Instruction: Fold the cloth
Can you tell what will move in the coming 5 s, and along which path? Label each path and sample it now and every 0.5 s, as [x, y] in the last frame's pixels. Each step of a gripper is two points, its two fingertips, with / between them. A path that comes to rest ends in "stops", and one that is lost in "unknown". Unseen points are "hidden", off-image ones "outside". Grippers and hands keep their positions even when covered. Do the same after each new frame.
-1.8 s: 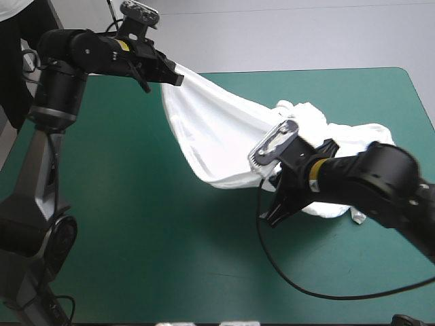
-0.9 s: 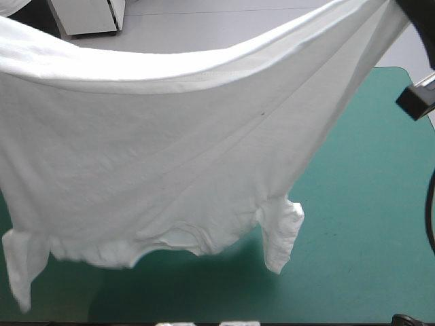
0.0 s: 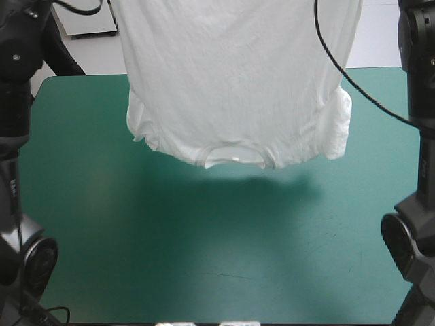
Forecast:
white T-shirt: [238, 73] [235, 49] [241, 96] [237, 137] [234, 175] [237, 197] [238, 205] stops
left gripper: outside outside [159, 74]/[157, 77] [156, 178]/[153, 180] [144, 230]/[141, 232] [142, 264]/[139, 266] [145, 277]/[137, 279] [150, 258]/[137, 262] [153, 183]/[140, 190] [166, 163]/[153, 165] [178, 175]/[161, 171]
right gripper: outside outside [323, 78]/[326, 81] [323, 158]/[326, 161] [327, 232]/[330, 234] [333, 267]/[336, 269] [331, 278]/[340, 279] [330, 245]/[341, 252] [327, 176]/[338, 188] [327, 142]/[338, 155] [327, 139]/[336, 151]

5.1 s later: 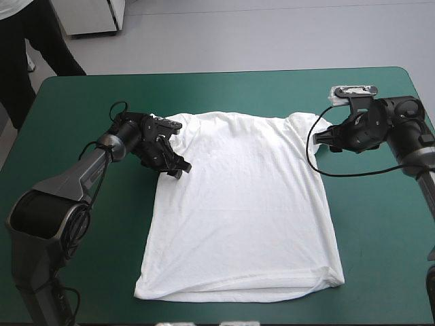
white T-shirt: [239, 207] [239, 207] [239, 207] [239, 207] [239, 207] [234, 199] [232, 174] [238, 136] [239, 91] [241, 76] [245, 134]
left gripper: [179, 177]/[162, 172] [171, 171]/[167, 170] [170, 170]/[167, 170] [170, 168]/[167, 168] [170, 166]/[167, 166] [153, 144]/[150, 146] [136, 114]/[134, 118] [135, 73]/[133, 79] [145, 18]/[144, 24] [164, 37]/[162, 41] [170, 123]/[167, 125]
right gripper: [327, 139]/[336, 151] [318, 143]/[326, 156] [312, 163]/[324, 169] [307, 168]/[316, 171] [304, 166]/[307, 167] [313, 141]/[316, 143] [330, 115]/[332, 119] [336, 67]/[338, 72] [320, 11]/[322, 15] [317, 27]/[319, 31] [314, 126]/[317, 128]

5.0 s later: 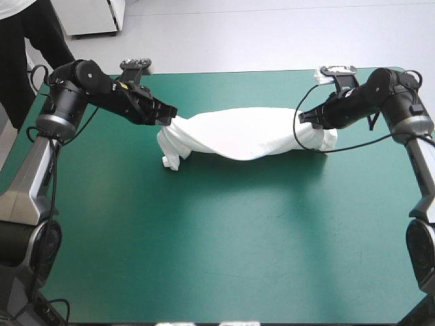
white T-shirt: [245, 133] [240, 167] [239, 177] [239, 181] stops
left gripper: [170, 122]/[167, 124] [167, 207]/[164, 208] [146, 183]/[156, 190] [122, 138]/[147, 151] [113, 112]/[144, 129] [114, 113]/[145, 131] [114, 115]/[145, 133] [115, 116]/[145, 133] [118, 117]/[147, 134] [117, 117]/[146, 133] [112, 121]/[141, 137]
right gripper: [314, 125]/[317, 127] [311, 198]/[314, 199] [325, 193]/[329, 200] [342, 172]/[349, 186] [336, 163]/[341, 176] [326, 173]/[329, 185] [325, 183]/[328, 189] [328, 173]/[330, 177] [305, 162]/[307, 166] [285, 171]/[288, 176] [287, 160]/[292, 170]

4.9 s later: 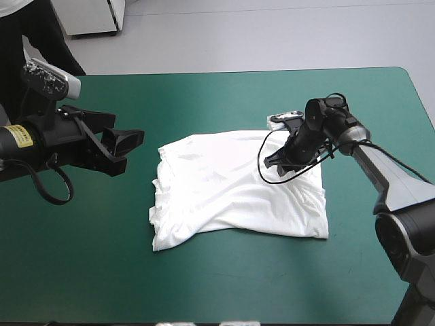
white T-shirt: [237, 183] [237, 183] [237, 183] [237, 183] [237, 183] [237, 183] [237, 183] [237, 183] [239, 187] [238, 184] [236, 163]
left gripper: [116, 116]/[144, 132] [101, 139]/[130, 154] [129, 218]/[138, 230] [152, 232]/[146, 233] [165, 238]/[153, 234] [162, 234]/[158, 232] [162, 233]/[158, 232] [162, 233]/[158, 232] [158, 233]/[155, 233] [153, 209]/[150, 211] [156, 167]/[154, 170]
right gripper: [279, 166]/[283, 175] [314, 141]/[324, 154] [355, 145]/[362, 169] [356, 169]/[364, 192] [345, 191]/[353, 212] [320, 210]/[326, 226] [310, 219]/[317, 229] [309, 224]/[313, 228] [315, 230]/[318, 232] [322, 201]/[324, 204] [318, 162]/[320, 165]

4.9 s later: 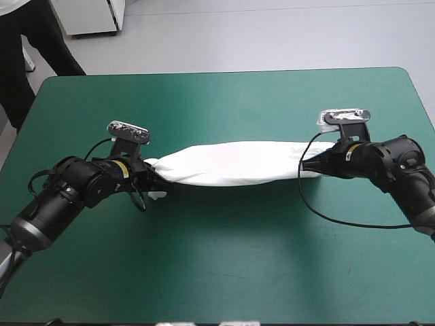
white T-shirt: [237, 164] [236, 160] [236, 156] stops
left gripper: [155, 170]/[153, 174] [160, 156]/[158, 159] [165, 141]/[163, 144] [167, 143]/[158, 147] [185, 142]/[177, 148] [215, 147]/[212, 151] [227, 158]/[223, 160] [227, 162]/[224, 164] stops
right gripper: [321, 165]/[323, 168] [310, 151]/[312, 154] [300, 137]/[302, 141] [302, 132]/[309, 142] [342, 120]/[348, 139] [367, 114]/[367, 135] [334, 125]/[332, 139] [319, 133]/[316, 150] [310, 140]/[307, 156] [304, 149]/[302, 158] [301, 147]/[300, 152]

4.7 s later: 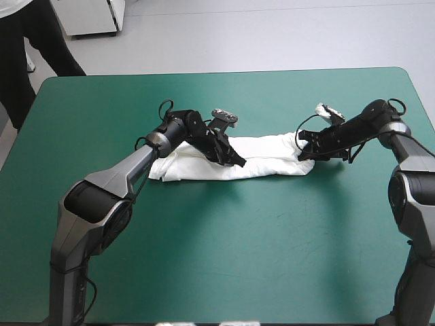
white T-shirt: [233, 156] [233, 153] [233, 149] [233, 147] [214, 146] [197, 149] [193, 153] [193, 153] [193, 154] [194, 154] [222, 158]
left gripper: [227, 162]/[224, 164] [225, 163]/[222, 164] [224, 163]/[221, 165] [219, 148]/[216, 150] [176, 109]/[174, 113] [139, 87]/[137, 92] [127, 86]/[126, 91] [122, 86]/[121, 91] stops
right gripper: [301, 153]/[300, 158] [301, 141]/[300, 146] [301, 129]/[300, 133] [301, 121]/[300, 126] [251, 118]/[250, 123] [193, 126]/[194, 131] [197, 119]/[199, 128] [228, 111]/[230, 126] [228, 133]/[230, 148] [227, 147]/[229, 155] [255, 160]/[256, 164]

